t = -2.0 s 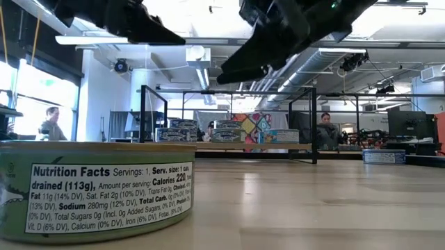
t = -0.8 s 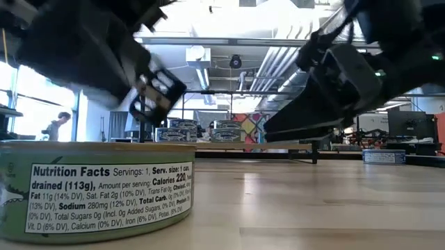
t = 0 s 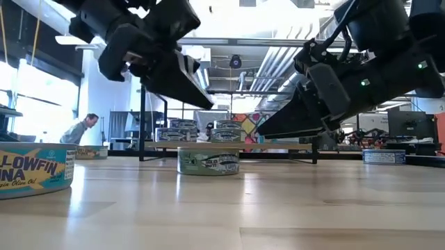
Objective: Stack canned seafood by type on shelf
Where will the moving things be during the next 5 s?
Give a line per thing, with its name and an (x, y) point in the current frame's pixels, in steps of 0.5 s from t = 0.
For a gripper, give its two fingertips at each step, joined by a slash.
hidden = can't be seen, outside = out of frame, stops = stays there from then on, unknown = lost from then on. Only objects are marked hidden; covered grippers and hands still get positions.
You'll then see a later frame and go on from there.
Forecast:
green seafood can: (208, 161) (207, 161) (216, 161) (231, 149) (241, 137) (243, 122) (239, 102) (228, 104) (226, 108) (226, 113) (225, 116)
robot's left gripper: (211, 108)/(211, 108) (214, 150)/(205, 158) (212, 150)/(211, 151) (234, 123)/(233, 123) (240, 112)/(240, 112) (234, 106)/(234, 106) (163, 72)/(163, 73) (148, 69)/(149, 69) (148, 63)/(149, 64) stops
robot's right gripper: (260, 132)/(265, 136) (256, 133)/(263, 137) (247, 100)/(239, 98) (267, 141)/(247, 117) (256, 155)/(244, 129) (257, 152)/(253, 142) (230, 98)/(231, 91) (231, 109)/(232, 103) (227, 117)/(227, 111) (229, 121)/(228, 113) (231, 123)/(228, 110)

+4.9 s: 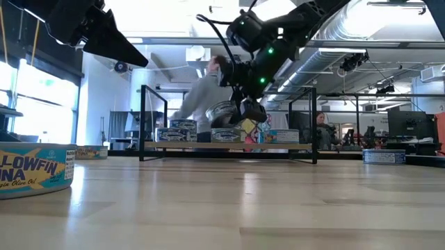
teal yellowfin tuna can: (15, 170) (15, 170) (15, 170) (15, 170) (15, 170) (33, 170) (124, 167) (215, 165) (215, 165) (216, 162) (238, 135)
robot's left gripper: (147, 62)/(148, 63) (147, 63)/(148, 63) (147, 63)/(148, 63) (146, 63)/(146, 64) (166, 70)/(167, 70) (34, 91)/(34, 91) (127, 150)/(127, 150) (206, 93)/(205, 93) (193, 134)/(175, 144) (201, 148)/(200, 148) (234, 106)/(234, 106)
robot's right gripper: (230, 122)/(228, 110) (237, 123)/(232, 111) (239, 118)/(234, 106) (248, 105)/(248, 100) (254, 102)/(258, 110) (241, 114)/(248, 116) (242, 118)/(248, 118) (246, 123)/(249, 122) (240, 123)/(246, 125) (286, 112)/(267, 105) (278, 129)/(257, 106)

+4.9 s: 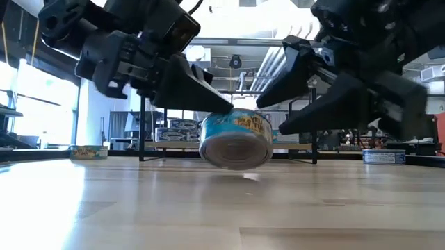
teal yellowfin tuna can: (236, 139) (245, 122) (261, 130) (263, 111) (266, 100) (272, 120) (272, 126) stops
robot's left gripper: (231, 110)/(231, 110) (241, 95)/(241, 95) (232, 103)/(230, 104) (216, 107)/(217, 107) (227, 94)/(228, 94) (228, 92)/(228, 92) (228, 92)/(228, 92) (228, 92)/(228, 92) (225, 89)/(225, 89) (216, 103)/(216, 105) (130, 115)/(131, 118)
robot's right gripper: (280, 129)/(259, 106) (261, 139)/(248, 114) (269, 129)/(263, 118) (270, 74)/(269, 69) (261, 99)/(261, 95) (270, 119)/(270, 114) (270, 122)/(269, 115) (264, 109)/(264, 103) (259, 128)/(257, 123) (254, 160)/(257, 158) (246, 146)/(250, 147)

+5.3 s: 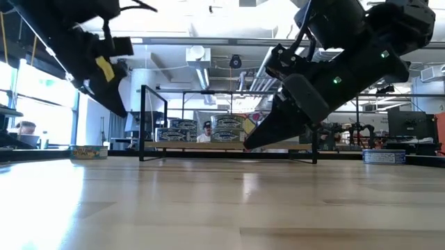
dark blue tuna can: (384, 157) (384, 157) (384, 157) (384, 157) (386, 158) (352, 160) (257, 160) (216, 160) (213, 160) (207, 159) (201, 159)
robot's left gripper: (122, 112)/(125, 114) (127, 131)/(131, 132) (159, 104)/(161, 102) (159, 104)/(161, 102) (159, 103)/(161, 101) (160, 103)/(161, 101) (166, 92)/(167, 89) (167, 83)/(167, 79) (182, 106)/(178, 104) (187, 146)/(188, 147) (176, 105)/(177, 105)
robot's right gripper: (247, 146)/(250, 146) (328, 166)/(325, 161) (373, 128)/(380, 120) (381, 132)/(381, 131) (386, 153)/(386, 153) (396, 156)/(396, 156) (254, 155)/(254, 155) (196, 90)/(196, 90) (250, 153)/(250, 153) (242, 158)/(242, 158) (216, 137)/(216, 137)

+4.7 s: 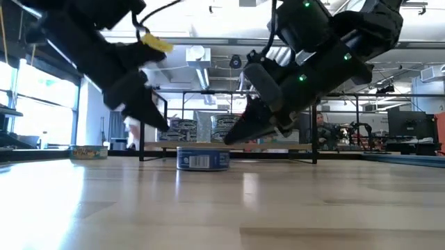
dark blue tuna can: (203, 159) (199, 159) (195, 158) (194, 158) (194, 158) (197, 158) (183, 139) (178, 122) (180, 106) (177, 112) (174, 119)
robot's left gripper: (168, 131)/(168, 131) (183, 111)/(182, 111) (179, 155)/(179, 156) (153, 117)/(153, 117) (211, 127)/(212, 130) (207, 152)/(208, 155) (191, 144)/(191, 144) (184, 91)/(184, 91) (189, 100)/(189, 100) (181, 110)/(181, 110) (179, 108)/(180, 111)
robot's right gripper: (228, 144)/(228, 144) (227, 140)/(227, 140) (223, 162)/(223, 162) (214, 153)/(214, 153) (220, 157)/(220, 157) stops

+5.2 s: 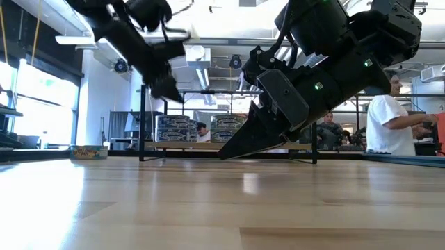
teal yellowfin tuna can: (89, 152) (89, 152) (89, 152) (89, 152) (89, 152) (88, 153) (79, 156) (199, 161) (220, 161) (242, 161) (244, 160)
robot's left gripper: (180, 99)/(182, 102) (143, 92)/(144, 94) (83, 131)/(84, 132) (96, 135)/(96, 135) (93, 142)/(93, 142) (85, 150)/(85, 150) (73, 154)/(73, 154) (195, 151)/(195, 151) (268, 121)/(268, 121) (221, 152)/(221, 152) (241, 119)/(241, 119)
robot's right gripper: (221, 156)/(221, 156) (221, 156)/(221, 156) (221, 155)/(221, 155) (220, 155)/(220, 155) (220, 155)/(220, 155) (220, 155)/(220, 155) (225, 156)/(225, 156) (289, 145)/(289, 145) (274, 116)/(274, 117) (265, 160)/(266, 155) (276, 130)/(274, 127)

